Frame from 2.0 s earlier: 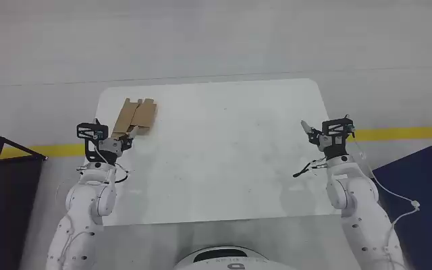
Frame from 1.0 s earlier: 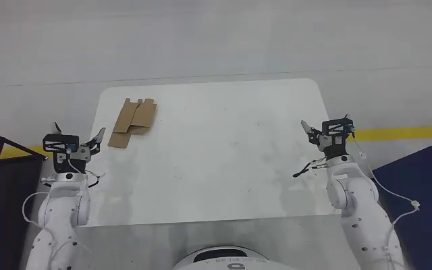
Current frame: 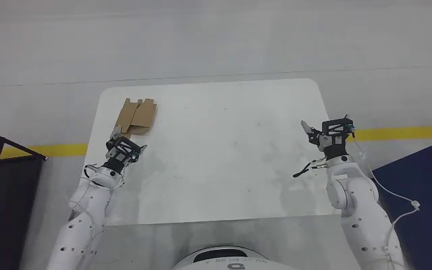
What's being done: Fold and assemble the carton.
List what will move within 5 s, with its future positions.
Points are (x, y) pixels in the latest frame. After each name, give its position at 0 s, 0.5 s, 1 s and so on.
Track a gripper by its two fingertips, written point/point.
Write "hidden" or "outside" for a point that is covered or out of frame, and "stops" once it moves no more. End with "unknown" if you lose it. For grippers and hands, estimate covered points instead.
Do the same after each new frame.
brown cardboard carton: (134, 121) (134, 121) (134, 121) (131, 114) (128, 102) (136, 86) (211, 89) (218, 81) (229, 78) (241, 73) (251, 62)
robot's left gripper: (115, 125)/(147, 146) (127, 121)/(152, 142) (131, 120)/(148, 137) (136, 122)/(144, 130) (136, 102)/(136, 102) (141, 96)/(141, 96) (214, 100)/(214, 100) (222, 95)/(222, 95) (229, 92)/(229, 92) (237, 96)/(237, 96) (195, 87)/(204, 108)
robot's right gripper: (299, 123)/(343, 115) (299, 123)/(343, 115) (299, 123)/(343, 115) (299, 123)/(343, 115) (299, 123)/(343, 115) (299, 123)/(343, 115) (262, 98)/(300, 84) (263, 95)/(298, 83) (267, 82)/(259, 94) (257, 78)/(252, 86) (274, 62)/(274, 63)

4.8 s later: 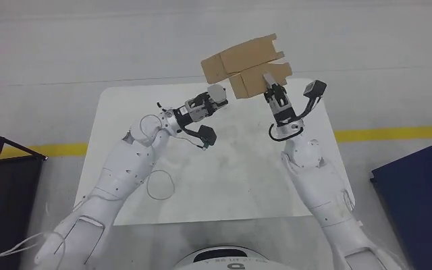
brown cardboard carton: (248, 66) (255, 56) (262, 46) (271, 43) (279, 40) (288, 37) (272, 52) (255, 67) (249, 70) (250, 67) (243, 66)
robot's left gripper: (224, 88)/(227, 102) (174, 86)/(190, 110) (175, 86)/(191, 110) (175, 86)/(191, 110) (175, 86)/(191, 110) (175, 86)/(191, 110) (175, 86)/(191, 110) (175, 86)/(191, 110) (171, 82)/(210, 110) (187, 89)/(218, 119) (207, 112)/(214, 129)
robot's right gripper: (266, 72)/(265, 72) (279, 59)/(279, 59) (283, 57)/(283, 57) (270, 63)/(270, 63) (279, 54)/(279, 54) (286, 61)/(285, 61) (267, 81)/(267, 81) (268, 80)/(268, 80) (274, 74)/(274, 74) (267, 74)/(267, 74) (264, 70)/(264, 70)

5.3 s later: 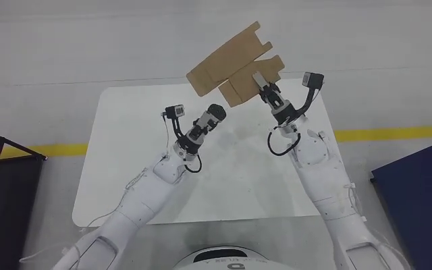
brown cardboard carton: (237, 66) (227, 75) (224, 77) (219, 75) (214, 71) (229, 90) (240, 105) (238, 101) (221, 82) (223, 83) (226, 84)
robot's left gripper: (221, 107)/(209, 113) (227, 103)/(216, 108) (227, 99)/(227, 99) (222, 96)/(222, 96) (218, 92)/(218, 92) (229, 102)/(229, 102) (237, 115)/(237, 116) (230, 107)/(231, 107) (226, 98)/(226, 98) (228, 96)/(228, 96) (229, 103)/(229, 103)
robot's right gripper: (254, 72)/(254, 72) (245, 79)/(245, 79) (243, 81)/(243, 81) (238, 77)/(238, 77) (242, 73)/(241, 73) (272, 67)/(274, 66) (233, 71)/(245, 64) (230, 84)/(243, 78) (264, 79)/(274, 75) (246, 95)/(253, 95) (242, 91)/(243, 92)

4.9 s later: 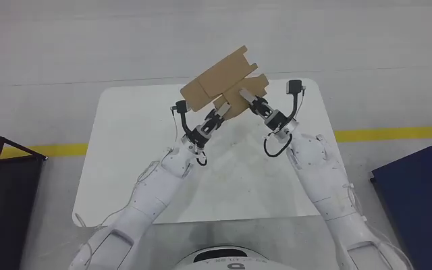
brown cardboard carton: (225, 84) (227, 84) (227, 82) (238, 98) (242, 107) (242, 107) (234, 101) (224, 87) (212, 80) (215, 85) (224, 94)
robot's left gripper: (230, 102)/(230, 102) (228, 103)/(227, 103) (226, 103)/(226, 103) (235, 109)/(235, 110) (238, 116)/(239, 117) (234, 114)/(234, 114) (222, 102)/(223, 102) (216, 99)/(216, 99) (210, 100)/(210, 100) (215, 104)/(215, 104) (217, 105)/(217, 105)
robot's right gripper: (242, 91)/(245, 93) (245, 91)/(245, 91) (245, 90)/(245, 90) (269, 74)/(283, 75) (238, 80)/(259, 68) (226, 91)/(246, 77) (237, 91)/(253, 76) (269, 84)/(280, 76) (265, 84)/(273, 77) (258, 84)/(262, 75) (255, 103)/(254, 90)

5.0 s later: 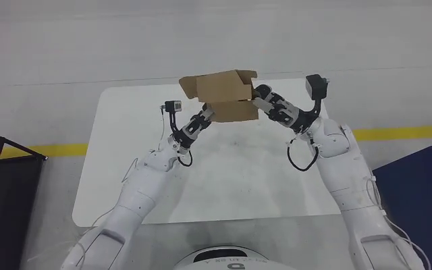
brown cardboard carton: (224, 94) (225, 92) (236, 95) (235, 95) (235, 96) (237, 103) (240, 110) (242, 110) (242, 109) (242, 111) (243, 114)
robot's left gripper: (217, 105)/(217, 105) (219, 104)/(219, 104) (227, 106)/(227, 107) (223, 106)/(223, 106) (223, 106)/(222, 106) (225, 108)/(225, 108) stops
robot's right gripper: (255, 103)/(254, 90) (260, 108)/(260, 97) (264, 94)/(268, 82) (267, 91)/(272, 84) (259, 94)/(263, 87) (263, 104)/(263, 97) (265, 123)/(263, 113) (268, 124)/(265, 110) (267, 115)/(262, 110) (267, 114)/(263, 110) (262, 118)/(262, 118)

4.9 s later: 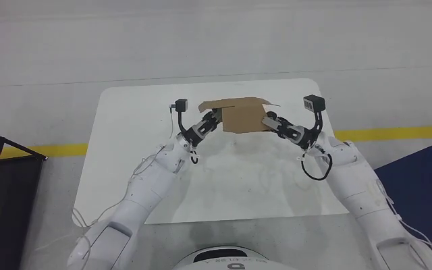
brown cardboard carton: (242, 114) (246, 114) (257, 94) (246, 97) (243, 99) (242, 100) (242, 101) (238, 104) (230, 99) (219, 89) (208, 79)
robot's left gripper: (227, 107)/(227, 107) (221, 104)/(224, 107) (194, 103)/(203, 110) (214, 104)/(229, 129) (228, 103)/(242, 126) (207, 94)/(224, 115) (206, 91)/(213, 98) (210, 98)/(210, 99) (219, 107)/(215, 106) (221, 111)/(221, 111) (196, 78)/(196, 78)
robot's right gripper: (262, 118)/(261, 117) (264, 113)/(264, 113) (273, 92)/(273, 92) (259, 92)/(259, 92) (257, 98)/(257, 98) (256, 98)/(256, 98) (254, 98)/(254, 98) (252, 101)/(252, 101) (248, 107)/(248, 107) (244, 114)/(244, 114) (261, 107)/(263, 98)

